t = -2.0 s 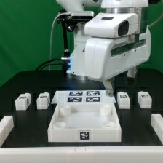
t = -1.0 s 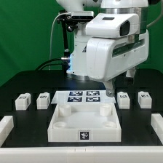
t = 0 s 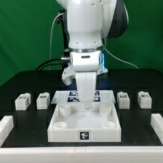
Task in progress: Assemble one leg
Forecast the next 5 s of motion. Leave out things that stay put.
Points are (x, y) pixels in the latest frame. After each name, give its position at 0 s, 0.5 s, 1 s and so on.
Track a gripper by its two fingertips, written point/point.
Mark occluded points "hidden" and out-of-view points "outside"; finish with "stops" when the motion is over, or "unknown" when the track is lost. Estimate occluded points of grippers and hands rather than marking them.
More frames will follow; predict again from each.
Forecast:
white square tabletop: (85, 123) (85, 123) (83, 122) (89, 124) (105, 129) (121, 133) (127, 133) stops
gripper: (89, 108)/(88, 99) (85, 113)/(86, 105) (85, 109)/(85, 108) (85, 109)/(85, 108) (104, 116)/(104, 115) (114, 120)/(114, 119) (118, 120)/(118, 119) (119, 120)/(119, 118) (120, 125)/(117, 114) (120, 125)/(117, 114) (123, 111)/(124, 100)

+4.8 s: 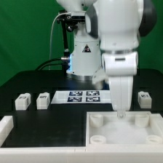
white table leg with tags: (145, 100) (145, 100) (145, 100) (145, 100) (145, 100) (145, 100) (145, 100) (146, 100) (148, 100) (148, 99) (145, 87)
gripper: (120, 122)/(119, 110) (137, 101)/(146, 92) (140, 100)/(160, 94) (141, 95)/outside (138, 94)/(162, 93) (137, 94)/(160, 94) (138, 97)/(161, 97) (138, 101)/(160, 102) (144, 101)/(154, 101) (144, 101)/(154, 101) (139, 88)/(149, 88)

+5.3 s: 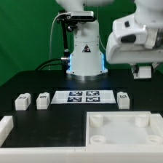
white table leg with tags: (143, 73) (142, 75) (136, 64) (137, 66) (144, 76) (151, 87) (156, 99) (156, 110) (153, 114) (155, 119) (158, 119)
gripper: (138, 73)/(149, 73) (136, 72)/(147, 71) (127, 49)/(141, 48) (126, 52)/(140, 51) (136, 76)/(151, 74) (147, 85)/(162, 83) (148, 93)/outside (149, 102)/outside (143, 106)/(158, 104) (147, 110)/(162, 108) (149, 110)/outside

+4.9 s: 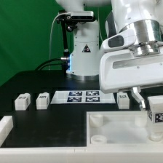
white table leg with tags: (158, 118) (156, 123) (155, 124) (155, 123) (155, 123) (155, 123) (155, 123) (155, 123) (153, 123) (154, 125) (156, 125)
gripper: (149, 110)/outside (147, 116)/(161, 114) (146, 117)/(161, 115) (137, 118)/outside (137, 118)/outside (129, 112)/(162, 108) (133, 113)/outside (137, 122)/outside (146, 120)/(161, 118) (144, 118)/(157, 122) (150, 115)/(153, 120)

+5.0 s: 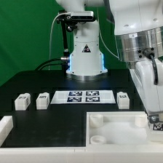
gripper: (150, 115)/(153, 120) (141, 114)/outside (136, 117)/outside (141, 119)/outside (146, 117)/(160, 119) (152, 114)/(156, 121) (145, 112)/outside (139, 116)/outside (143, 122)/outside (148, 119)/outside (151, 116)/(157, 123)

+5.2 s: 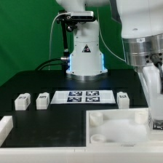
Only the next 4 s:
white table leg with tags: (157, 124) (157, 124) (156, 125) (155, 126) (155, 126) (156, 126) (156, 127) (155, 127) (154, 127)
gripper: (156, 116)/(159, 123) (153, 113)/outside (145, 116)/outside (136, 120)/outside (146, 119)/(162, 120) (147, 118)/(159, 124) (151, 115)/(153, 123) (153, 114)/(152, 122) (160, 107)/(160, 122)

